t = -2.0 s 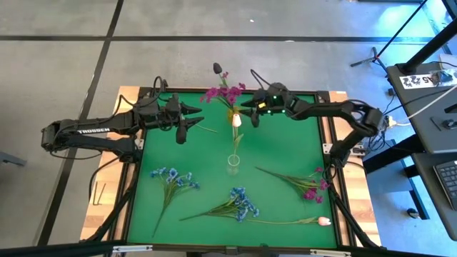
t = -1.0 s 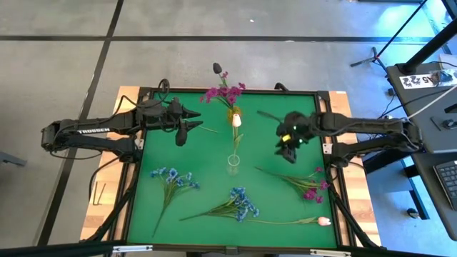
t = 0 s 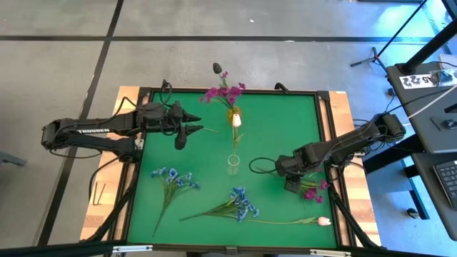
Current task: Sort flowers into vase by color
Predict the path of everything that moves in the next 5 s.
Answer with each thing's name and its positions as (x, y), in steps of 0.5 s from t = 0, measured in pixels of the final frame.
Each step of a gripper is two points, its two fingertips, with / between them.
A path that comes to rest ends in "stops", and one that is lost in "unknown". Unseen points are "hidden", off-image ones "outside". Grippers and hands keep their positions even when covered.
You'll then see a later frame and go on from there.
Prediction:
purple flower bunch: (301, 184) (302, 185) (303, 182) (301, 161) (298, 135) (290, 116) (279, 101) (273, 93) stops
robot's left gripper: (201, 120)/(202, 127) (200, 119)/(202, 128) (200, 119)/(202, 128) (200, 113)/(202, 122) (198, 105)/(199, 115) (214, 94)/(216, 104) (225, 87)/(227, 95) (228, 97)/(229, 104) (227, 98)/(228, 104) (227, 98)/(228, 103) (228, 101)/(228, 103)
robot's right gripper: (290, 181)/(292, 173) (291, 184)/(294, 177) (292, 181)/(293, 179) (288, 163)/(288, 162) (286, 129)/(286, 129) (276, 105)/(276, 105) (265, 92)/(265, 92) (262, 92)/(262, 92) stops

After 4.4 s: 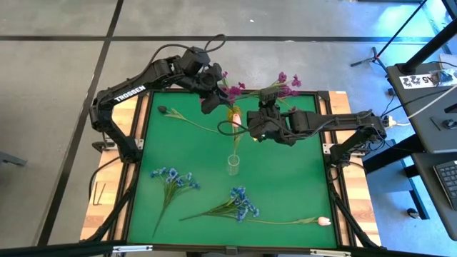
purple flower bunch: (271, 94) (271, 91) (270, 88) (269, 82) (271, 61) (278, 58) (285, 73) (290, 88) (289, 89) (291, 89) (291, 92)
robot's left gripper: (227, 98)/(228, 103) (228, 100)/(228, 103) (228, 102)/(228, 102) (224, 98)/(224, 98) (218, 83)/(218, 83) (223, 81)/(223, 81) (236, 101)/(236, 101) (240, 113)/(240, 113) (242, 116)/(242, 116) stops
robot's right gripper: (260, 94)/(260, 94) (260, 94)/(260, 94) (260, 95)/(260, 93) (261, 93)/(263, 86) (264, 107)/(270, 96) (256, 121)/(260, 109) (260, 110)/(262, 99) (257, 110)/(259, 100) (258, 111)/(258, 100) (254, 111)/(254, 106) (254, 110)/(254, 107)

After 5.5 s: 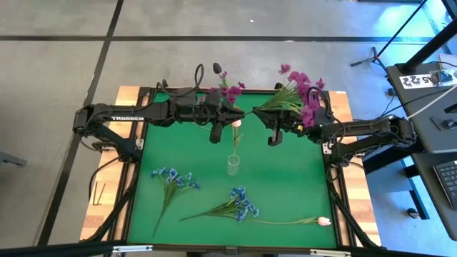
purple flower bunch: (291, 97) (291, 94) (283, 76) (270, 79) (268, 83) (264, 85) (254, 87) (247, 89) (245, 92) (246, 95) (246, 98)
robot's left gripper: (243, 114)/(243, 117) (213, 94)/(215, 101) (198, 94)/(201, 100) (191, 97)/(193, 101) (190, 101)/(192, 104) stops
robot's right gripper: (253, 109)/(253, 109) (259, 99)/(259, 99) (260, 89)/(260, 89) (250, 95)/(250, 95) (251, 100)/(251, 100) (247, 101)/(247, 101) (239, 100)/(239, 100) (239, 102)/(239, 102) (239, 103)/(239, 103) (238, 106)/(240, 100) (239, 106)/(243, 96)

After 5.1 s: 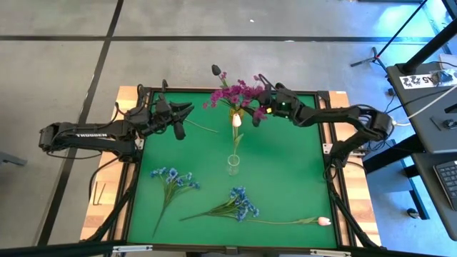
robot's left gripper: (192, 104)/(194, 107) (192, 104)/(194, 107) (192, 104)/(194, 107) (193, 106)/(195, 109) (195, 110)/(196, 113) (193, 105)/(194, 108) (183, 106)/(186, 107) (185, 111)/(191, 111) (182, 119)/(189, 118) (175, 119)/(182, 116) (181, 121)/(187, 118)
robot's right gripper: (241, 106)/(245, 96) (247, 107)/(253, 95) (258, 108)/(264, 95) (271, 118)/(273, 104) (280, 152)/(274, 137) (277, 167)/(273, 152) (274, 161)/(272, 146) stops

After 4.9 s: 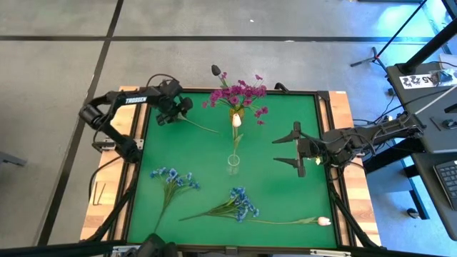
black tulip: (183, 119) (186, 116) (186, 116) (186, 116) (184, 116) (185, 116) (189, 113) (188, 97) (181, 72) (184, 70) (187, 77)
robot's left gripper: (180, 122)/(186, 118) (176, 117)/(182, 114) (182, 114)/(186, 111) (181, 114)/(185, 112) (183, 120)/(187, 118) (185, 116)/(186, 115) (191, 117)/(191, 117) (187, 97)/(187, 97) (182, 74)/(182, 74) (189, 75)/(189, 75) (188, 82)/(188, 82)
robot's right gripper: (274, 159)/(272, 144) (274, 160)/(272, 144) (274, 160)/(272, 144) (274, 160)/(272, 144) (274, 160)/(272, 144) (274, 160)/(273, 145) (274, 160)/(273, 145) (273, 159)/(272, 143) (273, 149)/(274, 133) (256, 137)/(256, 122) (233, 134)/(234, 118)

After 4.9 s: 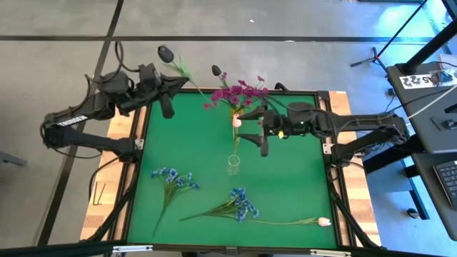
black tulip: (184, 74) (198, 91) (209, 104) (212, 107) (211, 106) (233, 95) (257, 85) (279, 76) (293, 77) (287, 79) (271, 75)
robot's left gripper: (188, 79)/(188, 79) (199, 99)/(199, 99) (213, 112)/(213, 112) (213, 112)/(213, 112) (213, 112)/(213, 112) (204, 105)/(205, 111) (190, 99)/(193, 107) (184, 97)/(187, 102) (186, 99)/(186, 99) (194, 104)/(194, 104) (195, 106)/(195, 107)
robot's right gripper: (237, 135)/(237, 119) (224, 123)/(226, 108) (219, 129)/(220, 115) (220, 127)/(219, 121) (220, 126)/(220, 125) (234, 111)/(234, 111) (253, 100)/(253, 100) (277, 89)/(277, 89) (282, 89)/(282, 89) (278, 90)/(278, 90) (261, 89)/(261, 89)

